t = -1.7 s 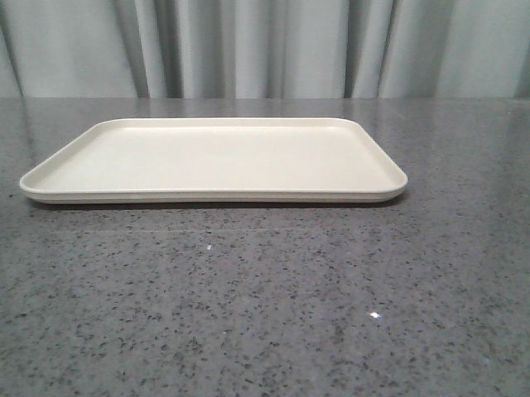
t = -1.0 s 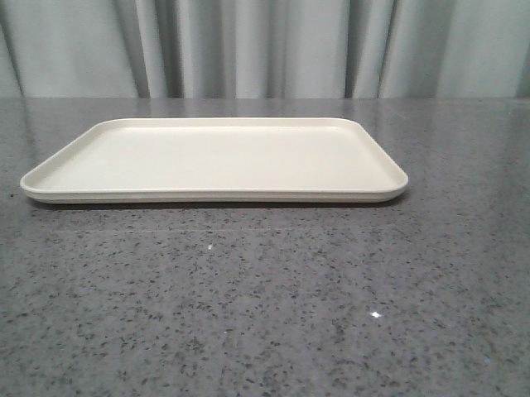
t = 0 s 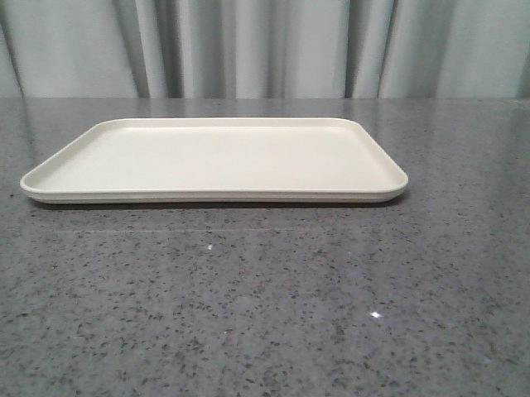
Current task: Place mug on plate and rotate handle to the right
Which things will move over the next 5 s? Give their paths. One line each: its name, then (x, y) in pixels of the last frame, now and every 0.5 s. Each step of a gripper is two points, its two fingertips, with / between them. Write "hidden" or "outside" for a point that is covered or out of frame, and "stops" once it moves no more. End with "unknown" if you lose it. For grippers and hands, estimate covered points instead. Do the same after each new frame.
white smiley mug with black handle: hidden hidden hidden hidden hidden (0, 10) (115, 24) (187, 72) (206, 94) (211, 108) (212, 116)
left gripper: outside outside outside outside outside outside outside (166, 51)/(156, 50) (175, 64)/(165, 62) (181, 78)/(170, 76) (182, 85)/(171, 84)

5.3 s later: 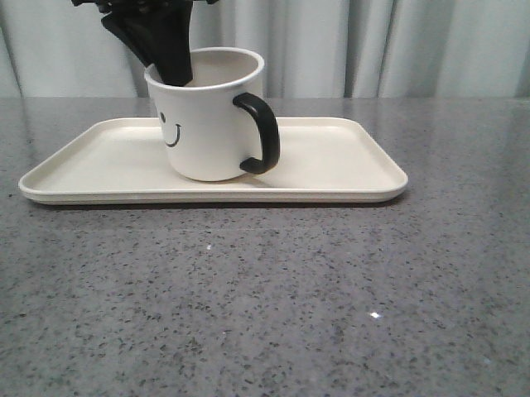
white smiley mug with black handle: (212, 116) (219, 123) (219, 123) (219, 123) (219, 123) (219, 123) (219, 123) (219, 123) (219, 123) (225, 113) (220, 47)
left gripper: (182, 85)/(171, 84) (194, 41)/(164, 41) outside outside outside outside outside outside outside outside outside
right gripper: outside outside outside outside outside outside outside (238, 7)/(277, 30) (234, 64)/(274, 81) (246, 84)/(268, 93) outside

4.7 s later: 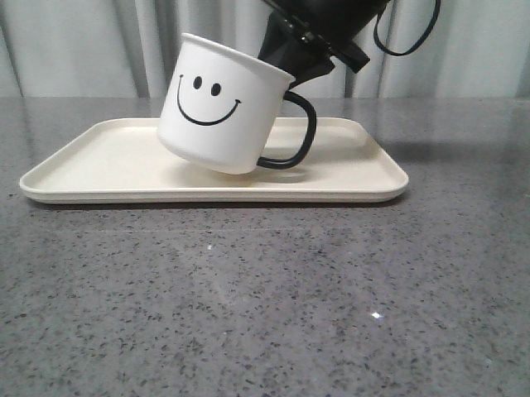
white smiley mug with black handle: (229, 107) (214, 7) (239, 9) (252, 28) (246, 63) (241, 81) (237, 100) (235, 108) (235, 108) (235, 114) (234, 115)
right gripper: (256, 84)/(266, 89) outside outside outside (251, 28)/(259, 30) (247, 47)/(256, 49) (243, 67)/(252, 68) (242, 74)/(251, 76) (242, 76)/(251, 77) (241, 81)/(250, 83) (241, 83)/(250, 84)

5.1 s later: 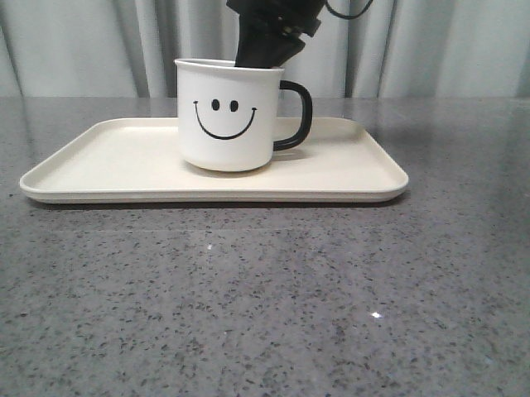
right gripper: (241, 83)/(250, 84) (236, 79)/(255, 79) (234, 60)/(253, 55) outside outside outside outside outside outside outside outside

